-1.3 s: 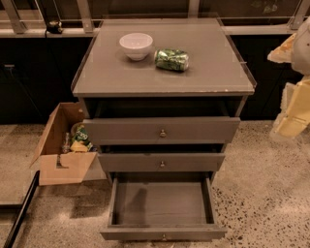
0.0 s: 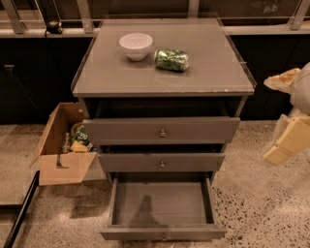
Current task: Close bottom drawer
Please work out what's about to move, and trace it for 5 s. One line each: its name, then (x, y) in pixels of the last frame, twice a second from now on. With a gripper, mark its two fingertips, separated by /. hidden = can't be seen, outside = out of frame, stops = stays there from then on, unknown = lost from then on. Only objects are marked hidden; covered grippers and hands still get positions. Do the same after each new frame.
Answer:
robot gripper: (265, 82)/(263, 161) (252, 96)/(247, 170) (240, 106)/(234, 175) (232, 116)/(223, 182) (229, 131)/(210, 196) (224, 146)/(199, 208) (214, 160)/(192, 218) (207, 171)/(188, 225) (204, 177)/(186, 228) (202, 180)/(184, 231) (198, 189)/(179, 238)

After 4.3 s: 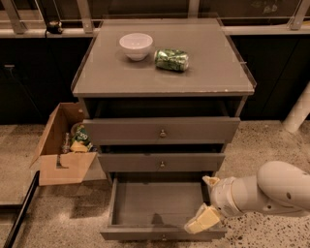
robot gripper: (203, 178)/(185, 229) (200, 186)/(182, 236) (196, 194)/(175, 242) (192, 198)/(175, 237) (188, 203)/(175, 231) (183, 209)/(176, 225) (179, 215)/(177, 219) (177, 219)/(175, 223) (174, 222)/(173, 226) (173, 225)/(171, 229) (172, 228)/(171, 232)

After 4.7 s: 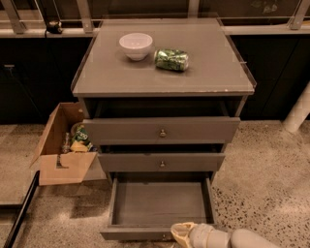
robot gripper: (172, 226)/(171, 230) (172, 229)/(171, 233) (172, 233)/(170, 237) (170, 236)/(169, 240) (169, 239)/(168, 242) (169, 241)/(167, 244) (169, 243)/(167, 246) (167, 240)/(166, 244) (166, 236)/(165, 239) (165, 232)/(165, 235) (166, 229)/(165, 232)

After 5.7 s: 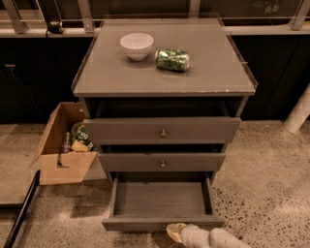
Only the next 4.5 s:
gray bottom drawer: (163, 201) (163, 197) (162, 193) (162, 189) (162, 185) (162, 182) (162, 179) (162, 177) (162, 175) (162, 174)
robot gripper: (168, 226)/(167, 229) (169, 220)/(168, 223) (170, 213)/(169, 216) (172, 208)/(170, 211) (173, 203)/(172, 206) (174, 196)/(173, 199) (174, 194)/(173, 197) (176, 189)/(172, 194) (179, 185)/(168, 196) (183, 184)/(166, 202)

